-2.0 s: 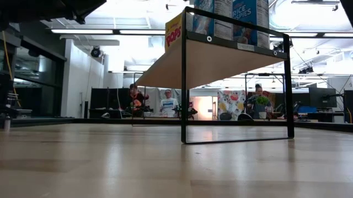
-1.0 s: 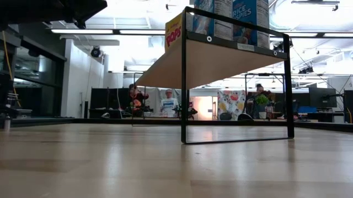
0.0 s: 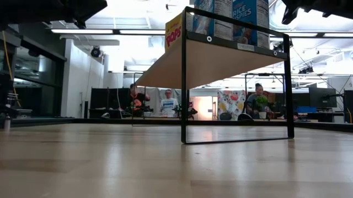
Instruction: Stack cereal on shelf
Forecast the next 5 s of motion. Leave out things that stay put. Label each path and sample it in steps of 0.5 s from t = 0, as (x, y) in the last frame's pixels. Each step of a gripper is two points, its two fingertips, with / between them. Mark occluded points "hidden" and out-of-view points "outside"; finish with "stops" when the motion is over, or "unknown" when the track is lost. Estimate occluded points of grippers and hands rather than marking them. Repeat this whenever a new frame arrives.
robot's left gripper: (107, 3)/(107, 3) (107, 3)/(107, 2) (110, 10)/(107, 1) (110, 9)/outside (110, 9)/outside (110, 9)/outside (110, 9)/outside (110, 7)/outside outside (0, 1)/outside outside

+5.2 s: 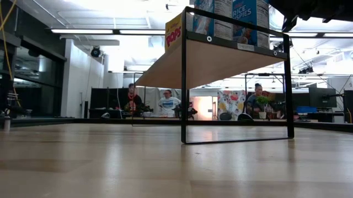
red cereal box: hidden hidden hidden hidden (23, 30) (56, 36) (97, 42) (138, 49) (149, 49) (152, 48) (154, 47)
robot's left gripper: outside outside outside outside outside (113, 6)/(108, 8) (140, 26)/(135, 28) (149, 44)/(143, 46) (155, 41)/(146, 46) (157, 39)/(148, 45) (159, 37)/(150, 44)

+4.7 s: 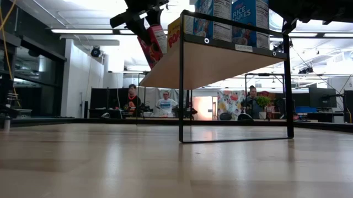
red cereal box: (154, 47) (154, 47) (154, 47) (154, 48) (155, 49) (157, 50) (161, 51) stops
robot's left gripper: (160, 37)/(150, 44) (160, 38)/(151, 44) (159, 38)/(151, 44) (161, 40)/(151, 46) (161, 40)/(149, 48) (165, 36)/(152, 46) (168, 32)/(157, 43) (163, 22)/(154, 34) outside (110, 24)/(95, 12) (103, 25)/(86, 11)
robot's right gripper: (262, 2)/(262, 2) (262, 2)/(262, 2) (262, 3)/(262, 3) (262, 3)/(262, 3) (262, 3)/(262, 3) (262, 3)/(262, 3) (262, 3)/(262, 3) (262, 4)/(262, 4) (260, 11)/(260, 11) stops

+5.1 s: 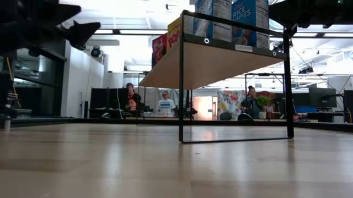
robot's left gripper: (100, 24)/(82, 10) (96, 19)/(78, 3) (98, 25)/(79, 4) (98, 26)/(80, 5) (98, 55)/(81, 42) (97, 60)/(80, 48) stops
robot's right gripper: (260, 12)/(260, 12) (261, 9)/(261, 9) (273, 17)/(273, 17) (283, 27)/(283, 27) (280, 47)/(280, 47) stops

